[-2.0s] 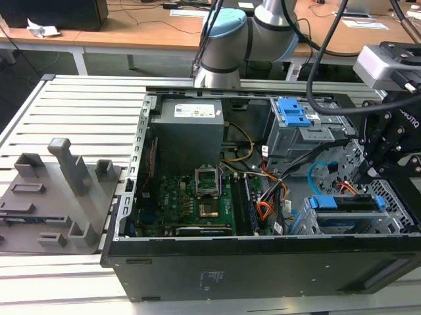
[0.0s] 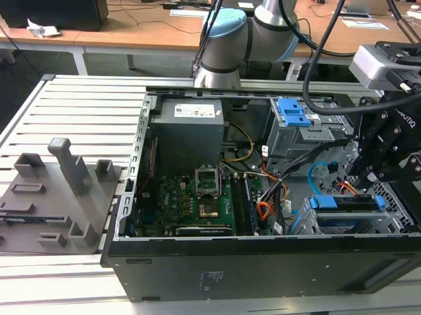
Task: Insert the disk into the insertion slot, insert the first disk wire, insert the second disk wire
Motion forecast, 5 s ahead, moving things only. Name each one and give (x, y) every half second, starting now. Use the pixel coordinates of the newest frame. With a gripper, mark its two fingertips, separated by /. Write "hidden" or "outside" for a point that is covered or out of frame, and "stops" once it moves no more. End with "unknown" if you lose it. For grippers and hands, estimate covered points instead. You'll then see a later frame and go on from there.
gripper: (356, 173)/(362, 183) (350, 164)/(359, 178) (346, 157)/(355, 170) (346, 157)/(356, 170) (338, 154)/(347, 167) (332, 157)/(342, 170) (328, 162)/(338, 175) (329, 165)/(336, 173) (331, 167)/(334, 171) (334, 173)/(337, 176) (336, 180)/(339, 183)

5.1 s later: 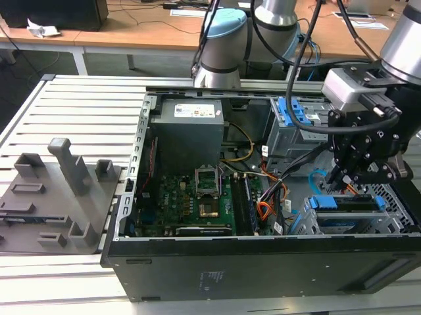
blue SATA data cable: (319, 180) (320, 181) (321, 182) (322, 182) (324, 182) (324, 182) (325, 182) (326, 182) (328, 181) stops
gripper: (335, 181)/(338, 185) (334, 186)/(336, 189) (338, 186)/(340, 189) (340, 183)/(343, 186) (343, 187)/(345, 191) stops

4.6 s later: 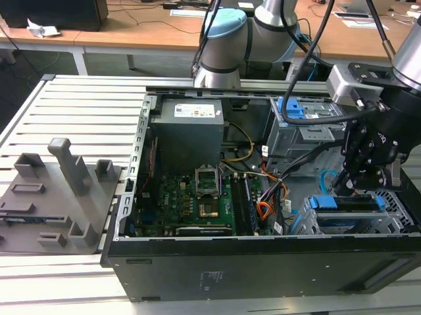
gripper: (342, 186)/(344, 189) (342, 186)/(343, 189) (343, 186)/(344, 189) (346, 186)/(347, 190) (349, 188)/(350, 191) (350, 189)/(351, 193) (350, 191)/(352, 194) (350, 193)/(352, 196) (350, 193)/(351, 197) (350, 191)/(353, 198) (358, 179)/(361, 187)

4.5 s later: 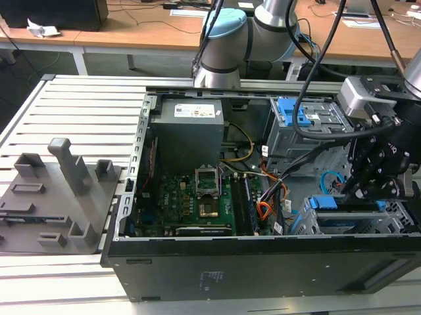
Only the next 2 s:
gripper: (350, 191)/(353, 198) (358, 179)/(361, 187) (360, 182)/(360, 182) (357, 182)/(357, 182) (352, 182)/(353, 183)

